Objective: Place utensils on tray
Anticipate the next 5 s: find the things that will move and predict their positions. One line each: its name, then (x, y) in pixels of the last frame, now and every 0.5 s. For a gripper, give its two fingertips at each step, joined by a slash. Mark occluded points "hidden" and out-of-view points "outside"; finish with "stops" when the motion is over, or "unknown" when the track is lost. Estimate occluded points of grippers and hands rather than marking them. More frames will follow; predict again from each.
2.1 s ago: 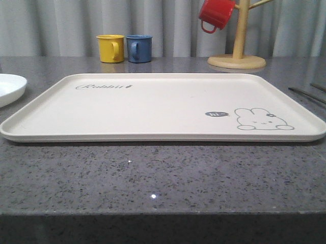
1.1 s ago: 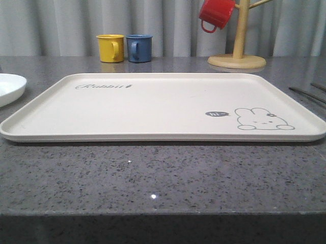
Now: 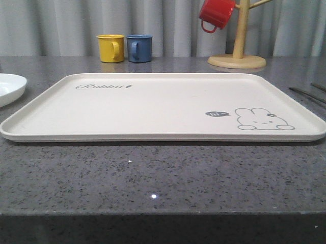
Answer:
white plate: (10, 90) (10, 90) (10, 90) (10, 90) (10, 90) (10, 90) (16, 77) (43, 50) (73, 65) (86, 83) (100, 100)

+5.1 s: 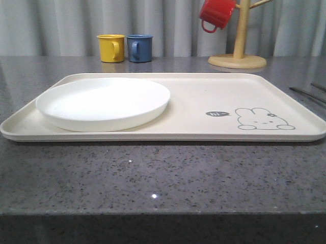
metal fork: (313, 97) (313, 97) (313, 97) (313, 97) (313, 97) (313, 97) (305, 97) (257, 95) (216, 101) (207, 108) (206, 108)
right gripper: outside outside outside outside (325, 87)/(325, 88) (322, 102)/(325, 105) (313, 106)/(318, 107) (254, 98)/(261, 98) (207, 100)/(215, 100) (204, 95)/(217, 94) outside

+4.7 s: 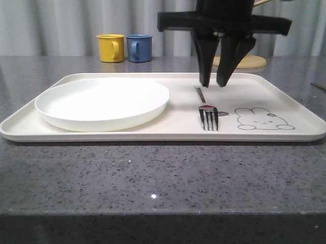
pair of metal chopsticks: (320, 88) (320, 88) (320, 88) (320, 88) (320, 88) (320, 88) (317, 86) (273, 83) (240, 99) (230, 108) (230, 109)
right gripper: (205, 86)/(222, 86) outside outside outside outside outside outside (270, 85)/(280, 87) (238, 101)/(249, 104) (224, 107)/(240, 112) (266, 51)/(283, 53)

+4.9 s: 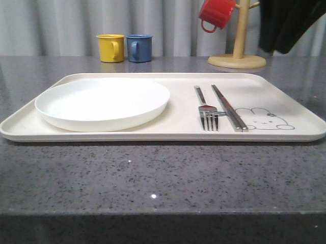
metal spoon: hidden hidden hidden hidden hidden hidden (284, 83) (271, 100) (266, 109) stops
right gripper: (266, 51)/(283, 53) outside outside outside outside outside (271, 78)/(279, 81) (260, 89)/(272, 92) (256, 92)/(270, 96) outside outside

